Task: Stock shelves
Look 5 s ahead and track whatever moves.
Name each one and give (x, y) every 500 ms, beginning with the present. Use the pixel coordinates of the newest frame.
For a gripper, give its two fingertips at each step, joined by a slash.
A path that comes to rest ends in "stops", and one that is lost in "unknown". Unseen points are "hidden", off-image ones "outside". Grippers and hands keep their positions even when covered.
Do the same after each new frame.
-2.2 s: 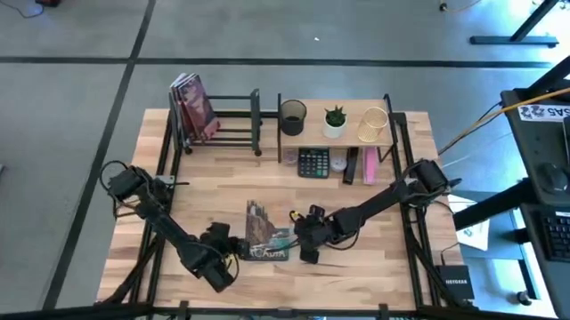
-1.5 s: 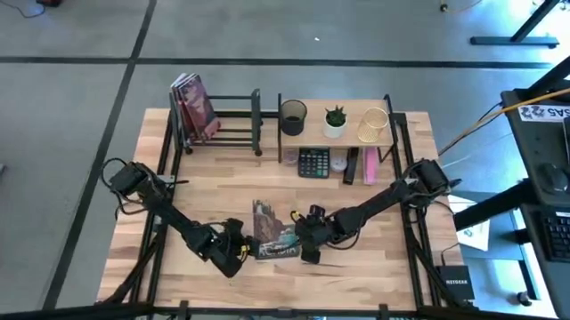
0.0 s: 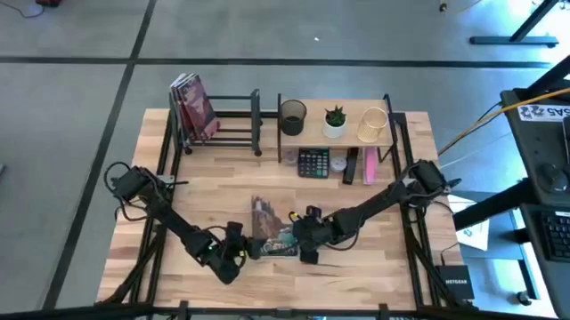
illustrated paperback book: (274, 228) (261, 198) (248, 169) (233, 143) (217, 123) (206, 106) (209, 104) (206, 107) (201, 107) stops
left gripper: (267, 240)/(265, 246) (251, 215)/(252, 220) (236, 190)/(238, 194) (223, 165)/(227, 168) (214, 141)/(218, 142) (207, 121)/(212, 121) (210, 117)/(215, 117) (207, 116)/(212, 116) (200, 114)/(207, 114) (196, 114)/(214, 109) (190, 112)/(214, 109)
right gripper: (290, 233)/(293, 247) (296, 236)/(299, 250) (301, 238)/(304, 253) (304, 240)/(306, 254) (302, 238)/(304, 253) stops

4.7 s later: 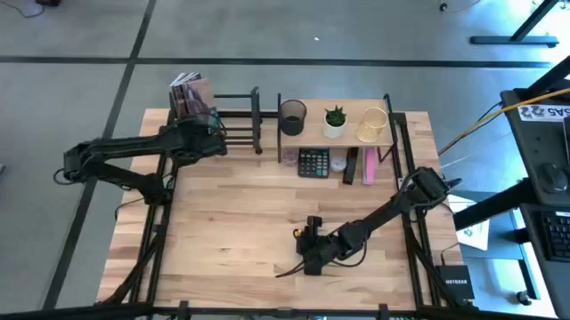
black mesh pen cup: (292, 117) (292, 117) (292, 117) (292, 117) (292, 117) (298, 115) (302, 167) (331, 228) hidden hidden (389, 212)
left gripper: (192, 114)/(215, 109) (189, 110)/(214, 108) (223, 156)/(237, 161) (234, 176)/(245, 180) (236, 176)/(247, 180) (238, 177)/(248, 181) (238, 178)/(248, 182) (239, 181)/(248, 187) stops
right gripper: (298, 236)/(301, 251) (299, 234)/(302, 249) (305, 199)/(319, 212) (298, 118)/(299, 133) (291, 117)/(293, 125) (297, 114)/(298, 121) (299, 163)/(301, 170) (326, 220)/(329, 227) (379, 225)/(383, 230) (387, 211)/(392, 214) (381, 196)/(394, 203)

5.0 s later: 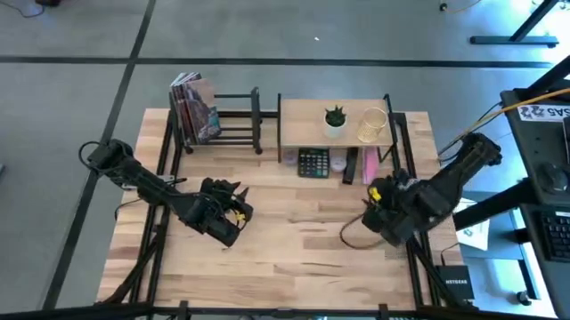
gold wire pen cup: (372, 124) (372, 124) (372, 124) (367, 129) (355, 142) hidden hidden hidden hidden (400, 267) (400, 267)
left gripper: (240, 182)/(249, 187) (241, 183)/(250, 188) (242, 184)/(250, 189) (243, 185)/(251, 190) (243, 186)/(251, 191) (247, 189)/(256, 195) (251, 194)/(260, 199) (255, 196)/(264, 201) (258, 190)/(266, 196) stops
right gripper: (381, 196)/(394, 203) (376, 166)/(386, 171) (372, 135)/(379, 139) (367, 121)/(372, 125) (361, 132)/(366, 136) (367, 186)/(371, 190) (387, 229)/(392, 233) (402, 263)/(409, 267) (392, 247)/(405, 249) (361, 194)/(375, 182) (353, 151)/(354, 164)

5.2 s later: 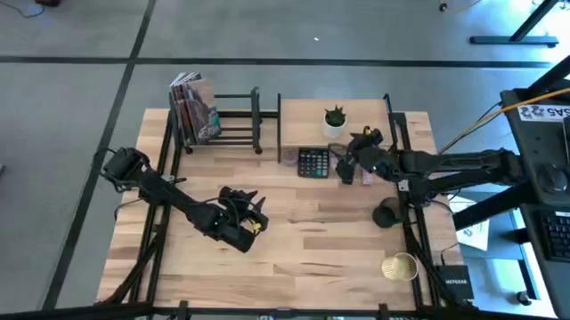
succulent in white pot: (334, 123) (334, 123) (334, 123) (332, 119) (322, 127) (278, 177) (234, 227) (204, 238) hidden hidden hidden
left gripper: (258, 190)/(266, 196) (258, 190)/(266, 196) (258, 190)/(266, 196) (258, 190)/(266, 196) (255, 192)/(263, 198) (241, 199)/(247, 208) (226, 207)/(231, 217) (224, 208)/(228, 219) stops
right gripper: (350, 134)/(346, 157) (347, 121)/(332, 135) (342, 120)/(325, 136) (341, 115)/(322, 130) (330, 121)/(312, 136) (284, 168)/(272, 190) (238, 215)/(232, 243) (205, 226)/(203, 251) (200, 223)/(197, 244) (196, 222)/(194, 244) (195, 216)/(195, 239)

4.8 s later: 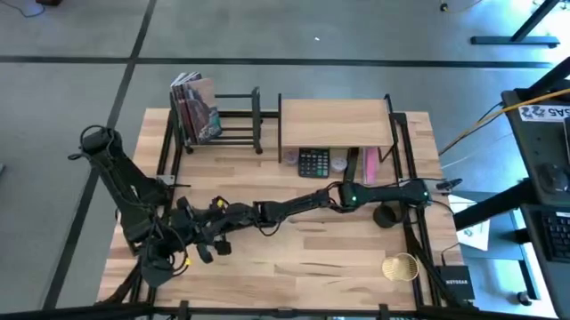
black stapler: (351, 165) (351, 165) (351, 165) (351, 165) (351, 165) (351, 165) (351, 165) (351, 165) (351, 164) (347, 183) (343, 202)
small clear round container: (338, 164) (338, 164) hidden hidden (338, 164) (338, 164) (338, 164) (338, 164) (338, 164) (334, 172) (330, 180)
left gripper: (224, 208)/(228, 219) (222, 212)/(226, 222) (221, 213)/(226, 224) (222, 213)/(226, 225) (226, 208)/(231, 218) (231, 200)/(236, 211) stops
right gripper: (196, 220)/(193, 244) (193, 209)/(197, 231) (227, 192)/(232, 212) (272, 185)/(278, 203) (322, 188)/(330, 197) (342, 183)/(356, 184) (343, 177)/(358, 178) (345, 172)/(358, 173) (347, 167)/(356, 167) (344, 187)/(352, 184) (341, 206)/(348, 200)

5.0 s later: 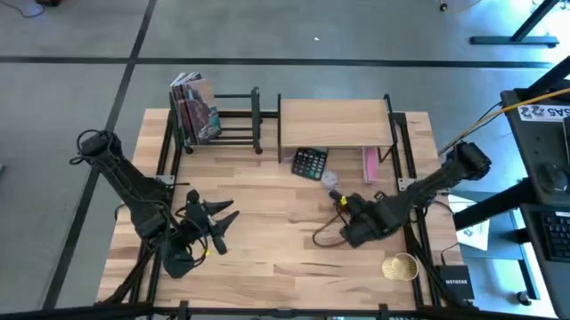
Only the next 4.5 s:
black stapler: (343, 202) (284, 207) (235, 211) (224, 211) (213, 211) (205, 211) stops
left gripper: (234, 201)/(240, 212) (227, 209)/(233, 219) (222, 215)/(227, 226) (222, 215)/(227, 225) (222, 214)/(227, 225) (222, 214)/(227, 225) (222, 214)/(227, 225) (223, 214)/(227, 225) (228, 207)/(233, 218) (233, 200)/(239, 211)
right gripper: (341, 206)/(348, 200) (286, 207)/(288, 210) (239, 208)/(237, 218) (228, 207)/(227, 217) (217, 206)/(216, 216) (208, 204)/(209, 216) (212, 196)/(216, 214) (255, 171)/(254, 188) (290, 186)/(291, 203) (324, 201)/(328, 218)

